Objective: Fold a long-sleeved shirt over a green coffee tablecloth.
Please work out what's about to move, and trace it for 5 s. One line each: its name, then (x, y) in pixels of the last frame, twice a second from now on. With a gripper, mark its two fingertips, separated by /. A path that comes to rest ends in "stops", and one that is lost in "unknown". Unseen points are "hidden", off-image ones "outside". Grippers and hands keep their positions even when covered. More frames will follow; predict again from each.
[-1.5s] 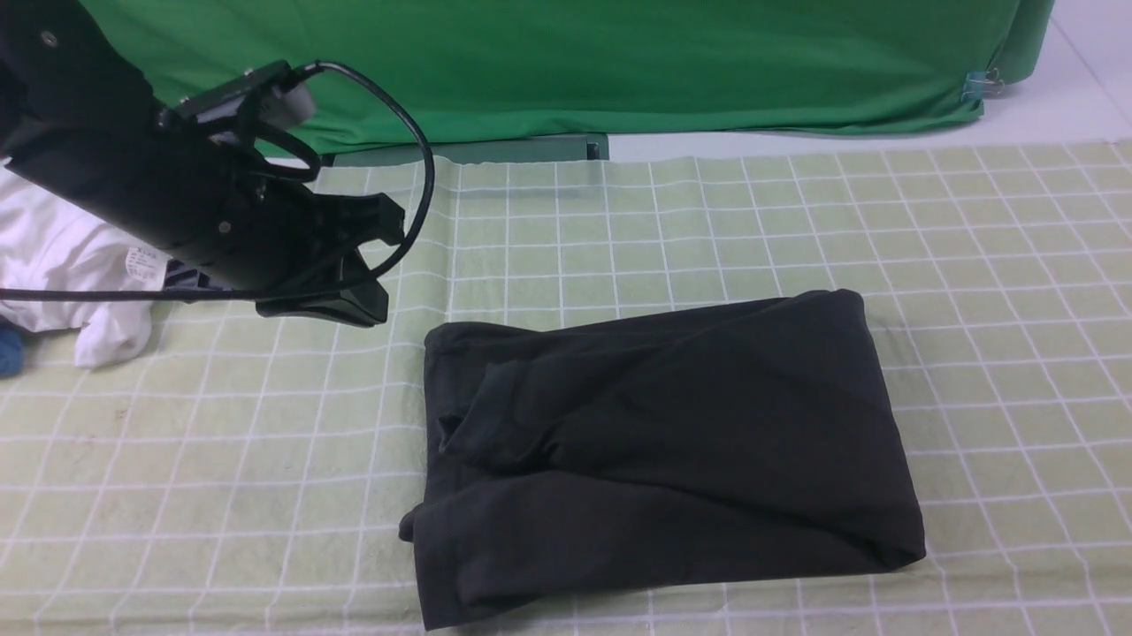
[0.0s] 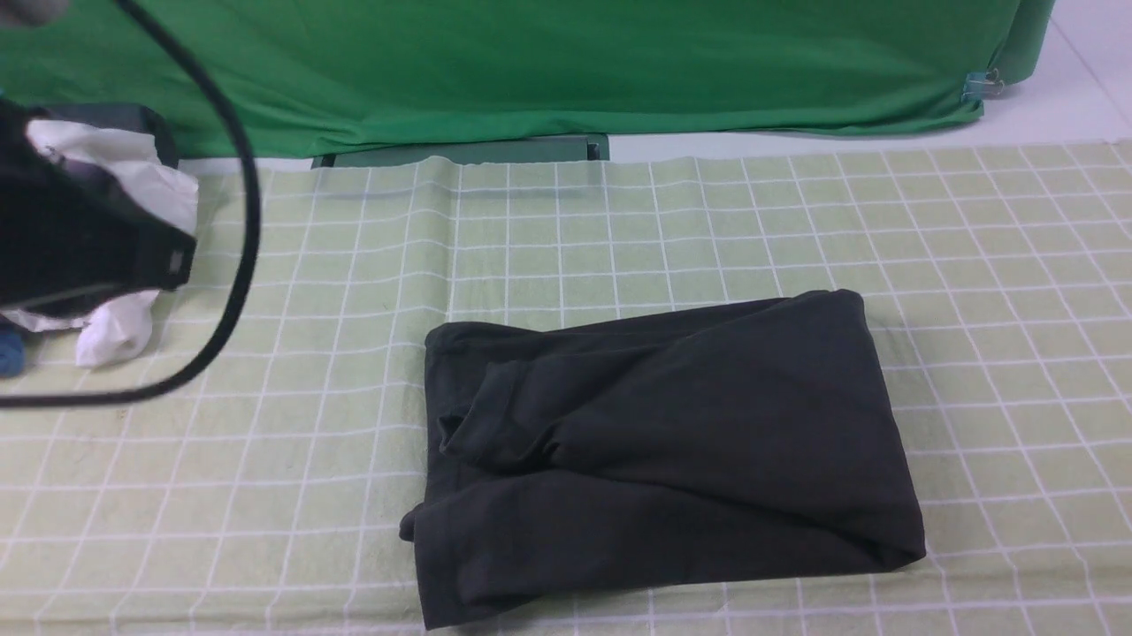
robot's left gripper: (171, 254)/(173, 254) outside outside (33, 427)/(36, 428) (34, 523)/(37, 523) (46, 535)/(49, 535) (69, 537)/(72, 537) (64, 538)/(67, 538) (54, 537)/(58, 537) stops

